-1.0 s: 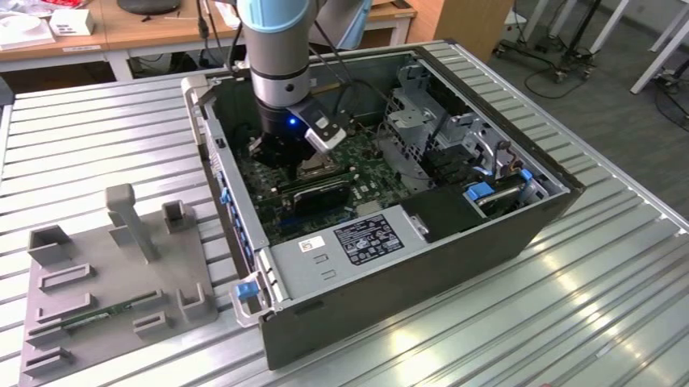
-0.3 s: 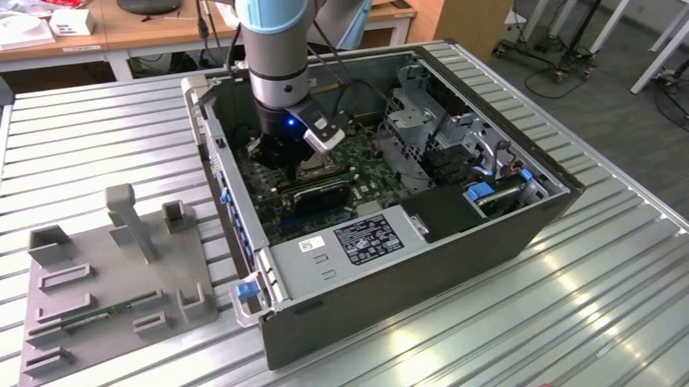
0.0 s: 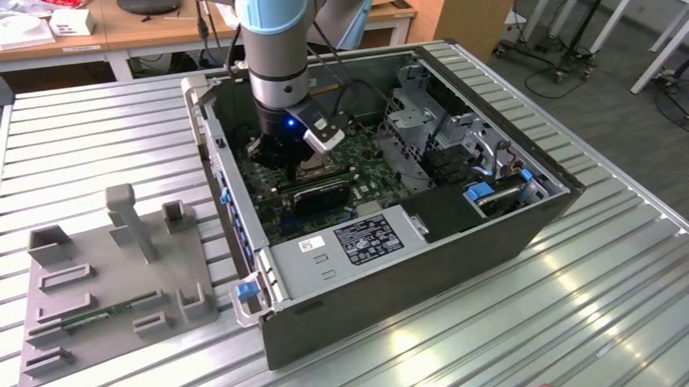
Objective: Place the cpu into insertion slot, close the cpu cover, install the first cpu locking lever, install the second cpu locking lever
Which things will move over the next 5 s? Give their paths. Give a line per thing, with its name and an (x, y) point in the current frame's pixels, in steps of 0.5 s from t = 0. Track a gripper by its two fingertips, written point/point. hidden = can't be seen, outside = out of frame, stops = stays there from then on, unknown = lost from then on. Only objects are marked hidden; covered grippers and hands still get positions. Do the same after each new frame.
gripper: (293, 180)/(292, 180) (293, 180)/(292, 180) (293, 180)/(292, 180) (293, 178)/(292, 179) (293, 175)/(292, 175) (293, 171)/(292, 171) (293, 170)/(292, 170) (294, 170)/(294, 170) (299, 168)/(298, 168) (304, 167)/(303, 167) (310, 165)/(310, 165)

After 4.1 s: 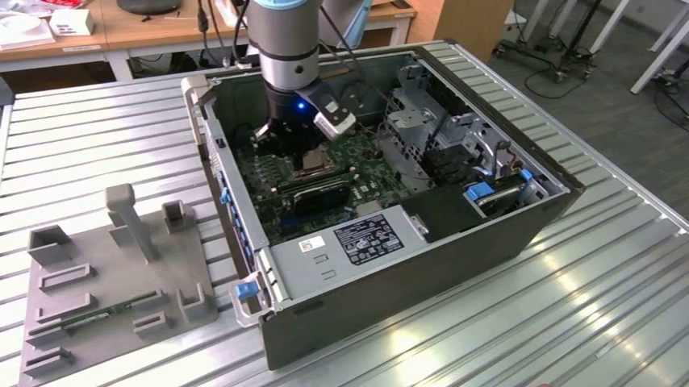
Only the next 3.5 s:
gripper: (300, 168)/(299, 168) (305, 167)/(305, 167) (312, 165)/(311, 165) (317, 163)/(316, 163) (318, 161)/(318, 162) (317, 159)/(316, 159) stops

